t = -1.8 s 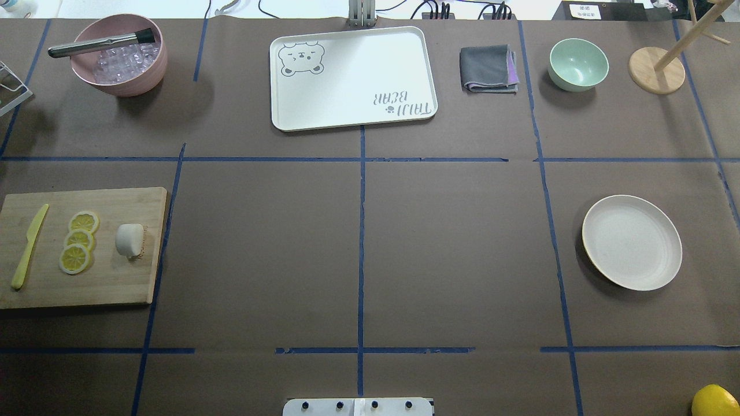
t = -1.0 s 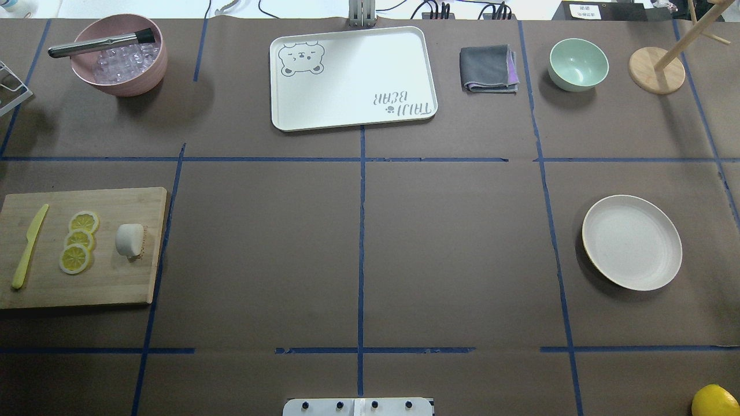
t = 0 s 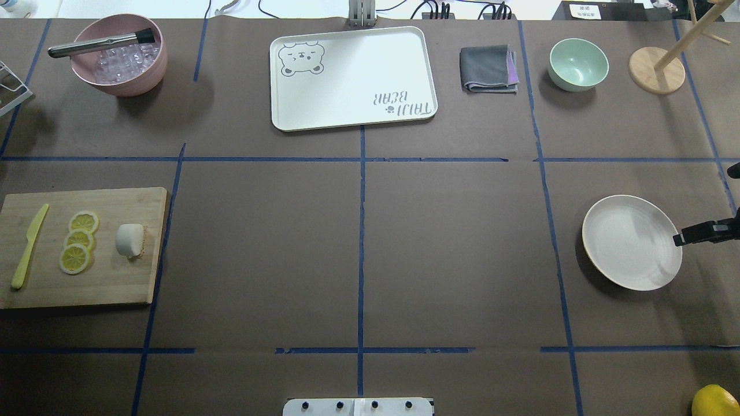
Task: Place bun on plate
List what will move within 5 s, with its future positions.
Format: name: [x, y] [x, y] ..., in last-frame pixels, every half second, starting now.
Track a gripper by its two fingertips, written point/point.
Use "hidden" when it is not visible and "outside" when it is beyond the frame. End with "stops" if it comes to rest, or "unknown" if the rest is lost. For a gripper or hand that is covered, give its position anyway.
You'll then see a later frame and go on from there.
round white plate: [631, 242] [622, 243] [613, 245] [603, 246] [493, 223] [387, 210] [359, 227] [355, 235] stops
robot's right gripper: [676, 241]/[711, 238] [665, 249]/[695, 245] [667, 249]/[677, 247] [649, 237]/[651, 236] [547, 199]/[549, 199] [431, 206]/[433, 207] [402, 230]/[404, 230] [393, 223]/[413, 224] [439, 157]/[483, 161] [589, 101]/[634, 91] outside

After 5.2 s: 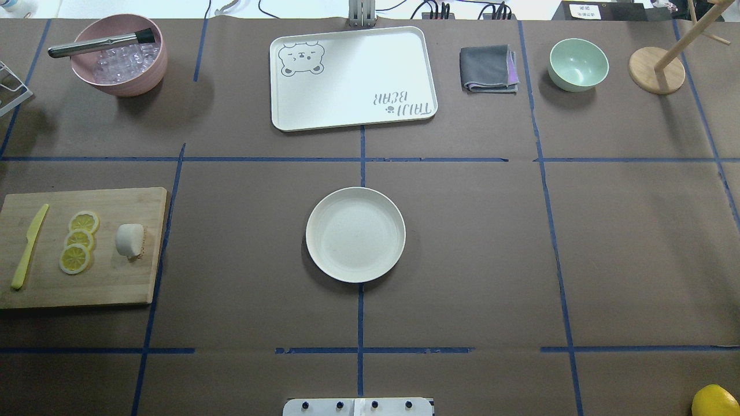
white bun: [129, 240] [129, 240] [129, 240] [129, 241] [125, 242] [162, 230] [226, 208] [334, 211] [354, 237] stops
robot's left gripper: outside outside [64, 191]/[108, 193] [99, 222]/[141, 224] [117, 233]/[141, 234] [137, 226]/[155, 228] [214, 198]/[233, 198] [322, 205]/[340, 204] [349, 234]/[369, 233] [335, 228]/[373, 226] [238, 186]/[284, 192]

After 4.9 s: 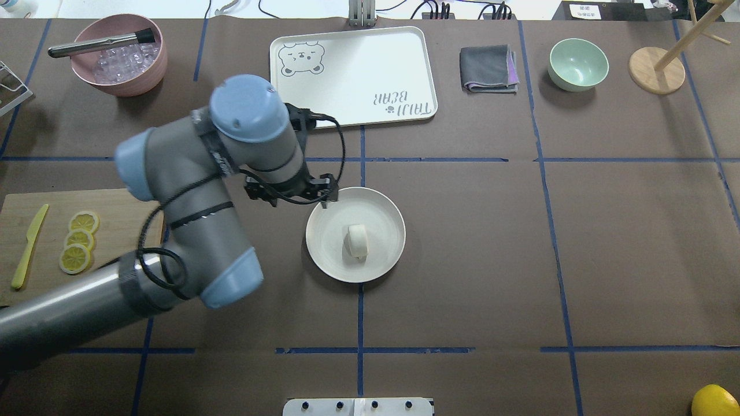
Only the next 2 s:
robot's left gripper: [273, 200]/[318, 202] [76, 133]/[120, 148] outside outside outside

